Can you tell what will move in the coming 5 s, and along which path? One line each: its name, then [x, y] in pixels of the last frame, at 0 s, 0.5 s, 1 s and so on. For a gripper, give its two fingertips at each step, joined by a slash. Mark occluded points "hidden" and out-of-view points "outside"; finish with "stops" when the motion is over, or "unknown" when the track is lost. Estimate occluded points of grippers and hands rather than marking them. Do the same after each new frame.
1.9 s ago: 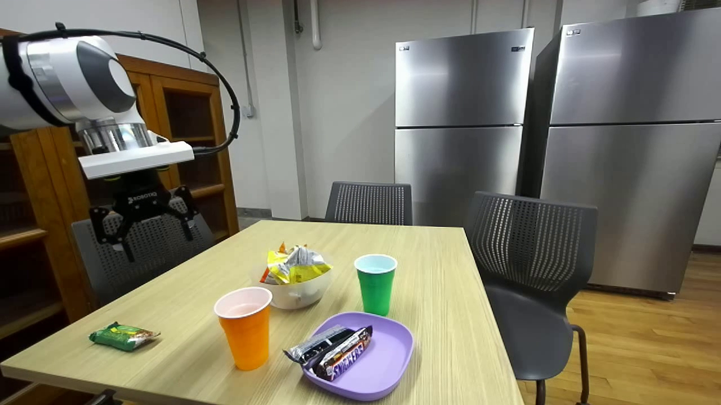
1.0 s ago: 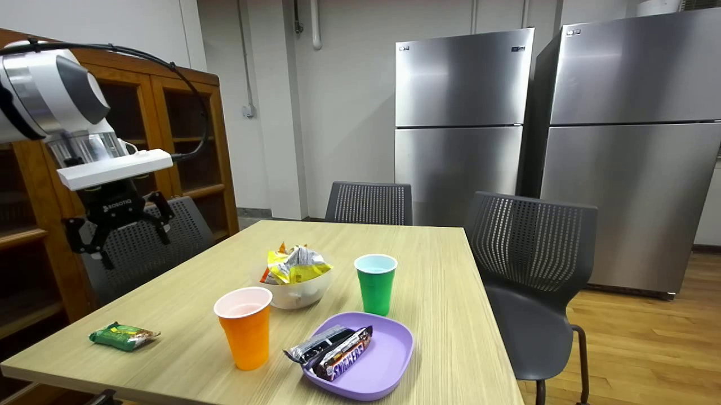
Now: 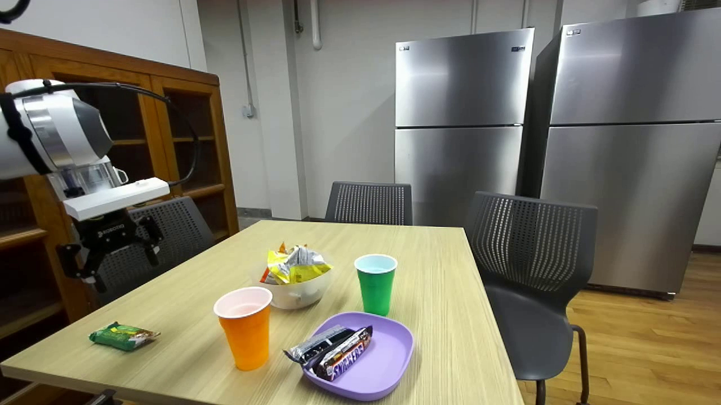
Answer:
green granola bar: [124, 336] [124, 336] [124, 336] [124, 336] [124, 336] [124, 336] [124, 336] [123, 337] [122, 335] [125, 319] [130, 299]
gripper: [153, 265]/[107, 289] [142, 277]/[96, 303] [138, 287]/[95, 313] [136, 303]/[93, 330] [136, 313]/[92, 340] [137, 317]/[93, 343] [137, 320]/[93, 347] [130, 331]/[105, 347] [128, 332]/[111, 343] [133, 312]/[117, 323] [137, 294]/[122, 305]

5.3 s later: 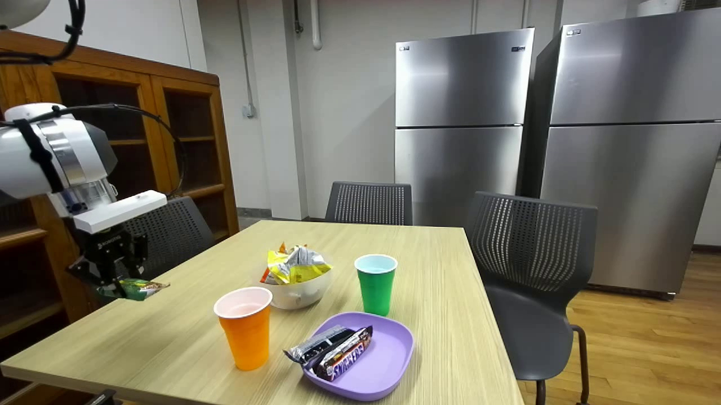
green granola bar: [132, 289] [145, 270] [167, 247] [193, 250] [220, 253] [235, 260] [246, 269] [257, 278] [273, 291] [291, 310] [315, 325]
gripper: [139, 285]/[124, 295] [152, 265]/[136, 276] [174, 244]/[158, 254] [203, 242]/[186, 252] [228, 248]/[210, 258] [245, 257]/[226, 267] [255, 264]/[236, 273] [266, 273]/[246, 282] [283, 287]/[262, 296] [303, 306]/[282, 313] [327, 323]/[306, 329]

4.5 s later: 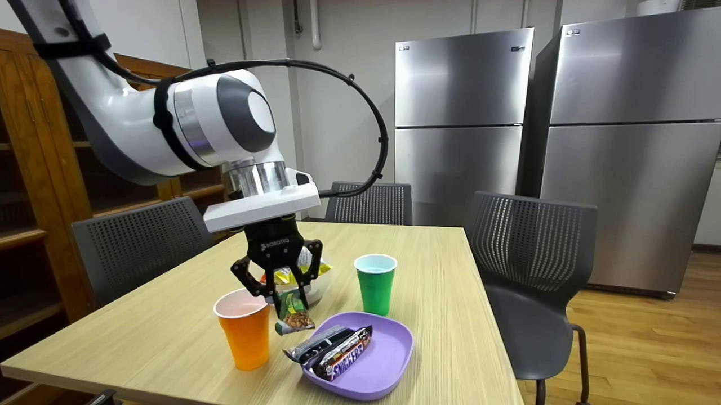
green granola bar: [292, 312] [317, 326] [335, 338] [352, 350] [363, 357] [367, 359] stops
gripper: [305, 307]/[283, 315] [329, 324]/[307, 330] [352, 339]/[330, 344] [366, 352]/[344, 354] [379, 348]/[359, 351] [387, 345]/[362, 348] [407, 330]/[356, 339] [415, 318]/[361, 333] [390, 298]/[333, 320] [375, 277]/[321, 299] [375, 276]/[321, 298]

